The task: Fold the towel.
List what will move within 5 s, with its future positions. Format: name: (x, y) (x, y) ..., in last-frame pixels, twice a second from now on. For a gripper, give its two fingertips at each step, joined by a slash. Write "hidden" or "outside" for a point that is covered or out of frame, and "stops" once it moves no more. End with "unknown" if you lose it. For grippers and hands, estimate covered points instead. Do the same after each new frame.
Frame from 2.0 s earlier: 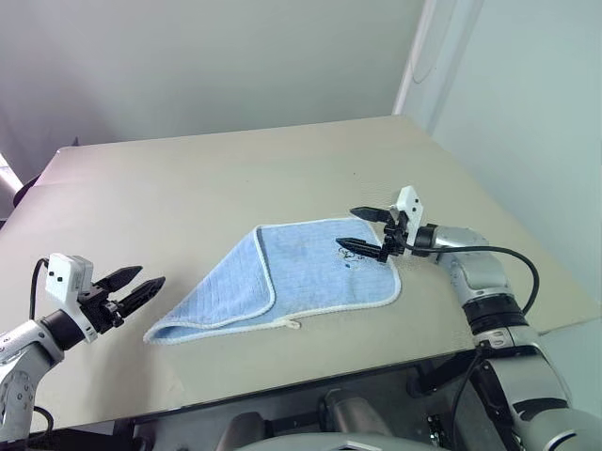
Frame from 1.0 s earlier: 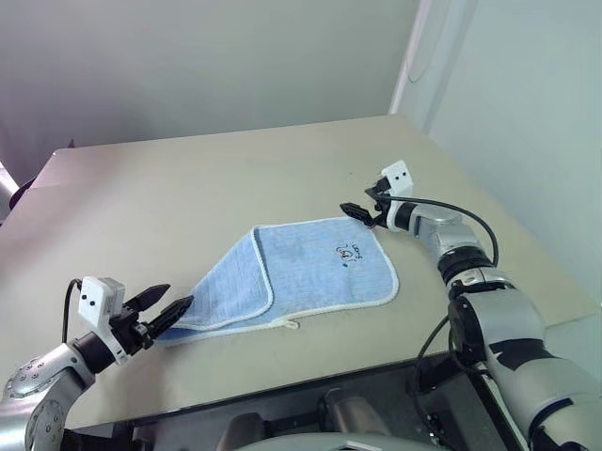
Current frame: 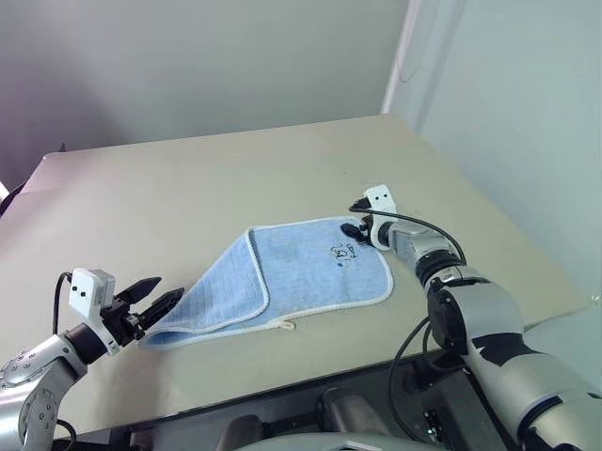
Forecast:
light blue towel: (281, 276) (281, 276) (281, 276) (281, 276) (281, 276) (281, 276) (284, 275) (284, 275) (264, 273) (263, 195) (262, 202)
left gripper: (161, 278)/(184, 288) (168, 271)/(192, 283) (198, 272)/(219, 286) (236, 285)/(256, 302) (261, 290)/(278, 315) (264, 290)/(280, 313) (258, 294)/(271, 309) (253, 296)/(258, 301) (174, 237)/(176, 240) (148, 151)/(150, 154) (144, 208)/(147, 210)
right gripper: (357, 210)/(340, 226) (352, 217)/(344, 224) (347, 220)/(343, 224) (347, 220)/(343, 224) (349, 220)/(345, 224) (352, 220)/(348, 224) (357, 219)/(353, 223) (357, 219)/(354, 223) (360, 206)/(357, 209) (369, 147)/(366, 150) (368, 163)/(365, 166)

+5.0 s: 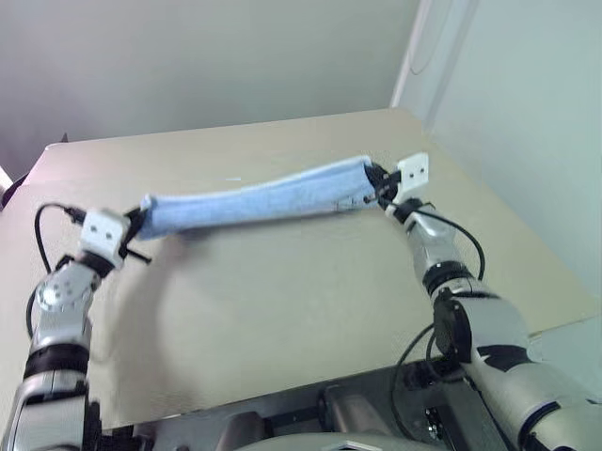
light blue towel: (262, 202) (265, 245) (269, 287) (274, 288) (272, 288) (275, 288) (269, 287) (256, 285) (267, 285) (294, 286) (313, 284)
left gripper: (144, 208)/(147, 210) (135, 262)/(138, 265) (125, 316)/(129, 319) (137, 295)/(141, 298) (136, 278)/(154, 288) (133, 254)/(166, 269) (212, 274)/(236, 294) (232, 273)/(257, 295) (226, 272)/(250, 292) (215, 267)/(241, 285) (215, 264)/(241, 280)
right gripper: (368, 163)/(365, 166) (384, 208)/(380, 211) (399, 253)/(396, 256) (387, 238)/(384, 241) (378, 234)/(366, 243) (395, 225)/(390, 225) (410, 279)/(401, 272) (385, 272)/(372, 261) (383, 263)/(379, 259) (396, 260)/(393, 258) (383, 252)/(380, 251)

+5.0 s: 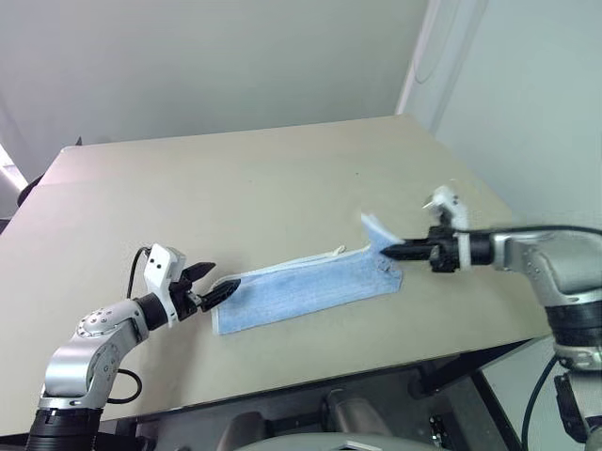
light blue towel: (313, 284) (309, 286) (311, 288) (308, 288) (308, 288) (312, 289) (327, 292) (303, 294) (270, 294) (303, 286) (318, 285)
left gripper: (215, 264)/(241, 280) (219, 269)/(244, 286) (221, 272)/(245, 289) (210, 266)/(235, 282) (197, 288)/(221, 302) (211, 300)/(234, 303) (246, 302)/(257, 301) (224, 301)/(228, 300) (187, 299)/(190, 298) (268, 273)/(270, 272) (323, 270)/(325, 270)
right gripper: (383, 252)/(380, 251) (343, 278)/(340, 280) (336, 238)/(332, 262) (333, 254)/(321, 273) (333, 256)/(322, 281) (335, 237)/(321, 260) (338, 234)/(321, 256) (340, 231)/(324, 253) (344, 226)/(330, 251) (368, 222)/(352, 244) (399, 226)/(378, 244)

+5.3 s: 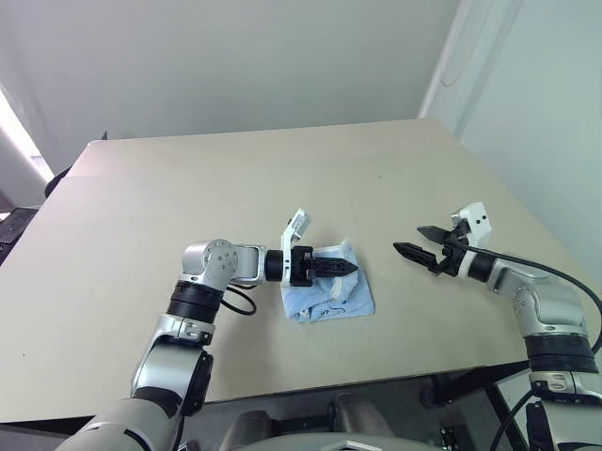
light blue towel: (326, 285) (327, 288) (329, 292) (329, 292) (326, 291) (319, 290) (312, 259) (309, 232) stops
left gripper: (356, 269)/(358, 268) (348, 271)/(356, 284) (340, 273)/(354, 300) (342, 267)/(357, 294) (299, 253)/(314, 282) (263, 242)/(279, 269) (241, 230)/(261, 254) (219, 225)/(240, 246) (205, 238)/(227, 254) (208, 248)/(229, 267) (207, 269)/(226, 289)
right gripper: (417, 228)/(393, 244) (417, 224)/(392, 240) (414, 219)/(389, 236) (390, 259)/(377, 264) (366, 291)/(357, 288) (344, 291)/(338, 290) (332, 258)/(328, 256) (326, 234)/(322, 231) (322, 241)/(315, 236) (346, 242)/(339, 238) (360, 236)/(357, 273)

